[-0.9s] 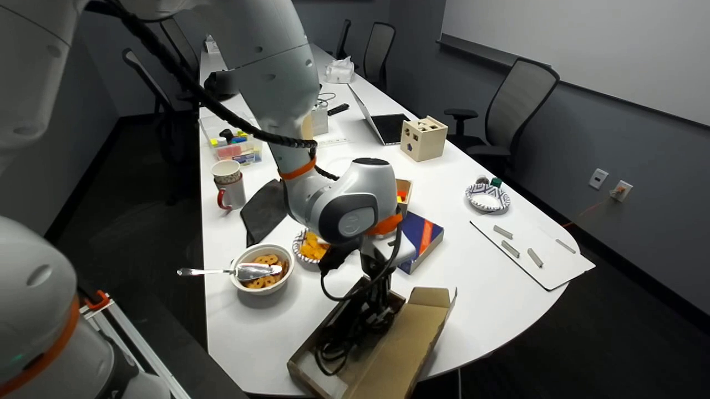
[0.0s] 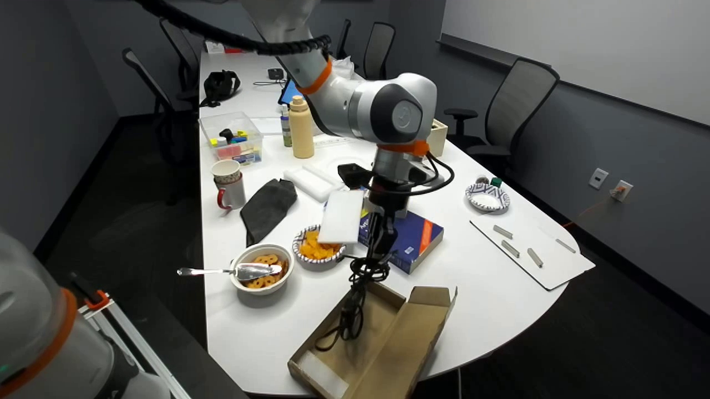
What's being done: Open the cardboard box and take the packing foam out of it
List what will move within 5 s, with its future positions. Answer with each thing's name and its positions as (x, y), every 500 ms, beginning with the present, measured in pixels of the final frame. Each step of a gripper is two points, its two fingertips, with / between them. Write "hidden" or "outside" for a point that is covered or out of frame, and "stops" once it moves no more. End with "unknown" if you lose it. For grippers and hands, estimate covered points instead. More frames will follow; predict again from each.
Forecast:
black power adapter with cable: (354, 303) (342, 275) (331, 258) (328, 231) (326, 204) (349, 204) (359, 215) (364, 230) (368, 246) (363, 261) (359, 272)
brown cardboard box: (374, 345) (373, 344) (364, 338) (361, 336) (358, 334) (358, 334) (360, 334) (362, 335) (364, 336) (372, 339) (378, 342)
gripper: (373, 270)/(371, 266) (352, 233)/(350, 229) (339, 207)/(336, 204) (338, 176)/(336, 173) (339, 153)/(338, 149) (358, 153)/(358, 149) (371, 171)/(372, 167) (387, 186)/(388, 182) (394, 214)/(397, 210) (377, 241)/(381, 237) (363, 250)/(369, 245)

